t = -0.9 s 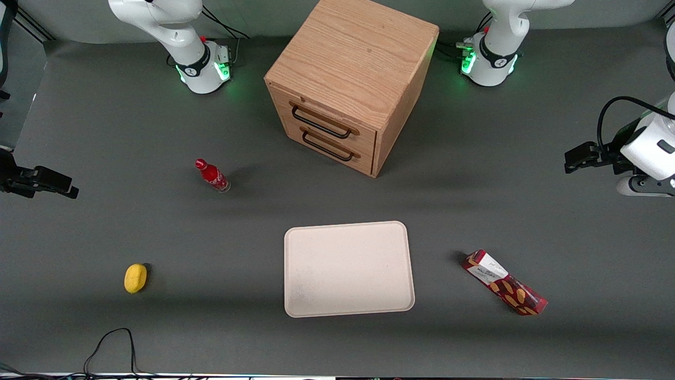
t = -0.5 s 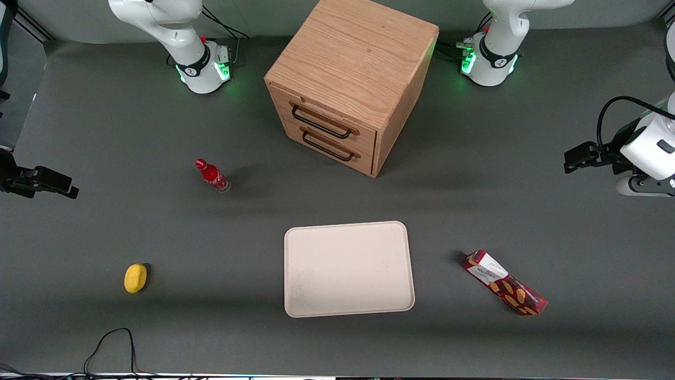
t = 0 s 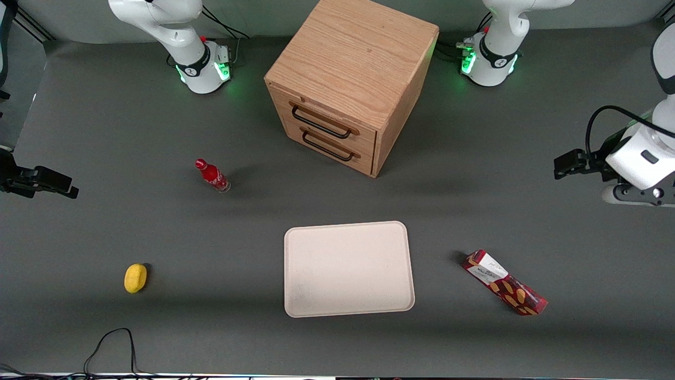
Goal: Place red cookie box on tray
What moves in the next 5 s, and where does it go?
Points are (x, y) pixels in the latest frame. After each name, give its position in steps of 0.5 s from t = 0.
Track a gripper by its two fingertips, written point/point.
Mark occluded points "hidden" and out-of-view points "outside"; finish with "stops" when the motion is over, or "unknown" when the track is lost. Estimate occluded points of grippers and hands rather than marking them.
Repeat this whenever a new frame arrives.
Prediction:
red cookie box: (504, 283) (504, 283) (504, 283) (504, 283) (504, 283) (504, 283) (504, 283) (504, 283) (503, 285) (526, 280) (580, 248)
gripper: (555, 177)/(599, 179) (535, 229)/(579, 233) (539, 262)/(580, 259) (548, 275)/(573, 246) (543, 273)/(559, 239) (518, 289)/(532, 259) (502, 298)/(517, 271) (504, 293)/(513, 279) (507, 286)/(508, 285) (529, 283)/(529, 282) (588, 249)/(589, 248)

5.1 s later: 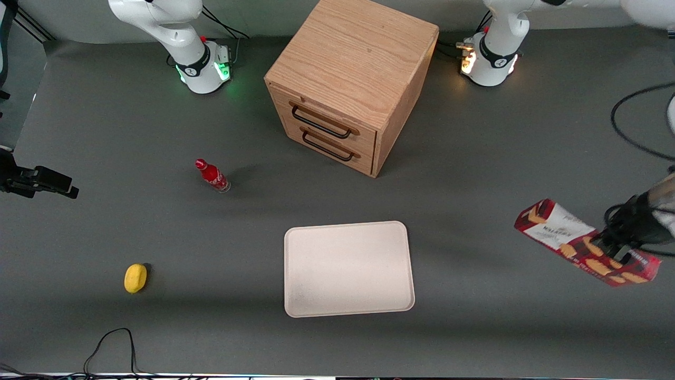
red cookie box: (586, 244) (536, 223) (444, 197) (409, 189) (406, 214) (403, 238) (400, 258) stops
gripper: (594, 243)/(595, 243) (544, 226)/(544, 225) (437, 197)/(438, 197) (411, 191)/(412, 191) (396, 237)/(397, 237) (398, 254)/(399, 254) (399, 260)/(400, 260) (393, 262)/(410, 261) (404, 227)/(442, 226) (457, 185)/(502, 184) (543, 169)/(589, 169)

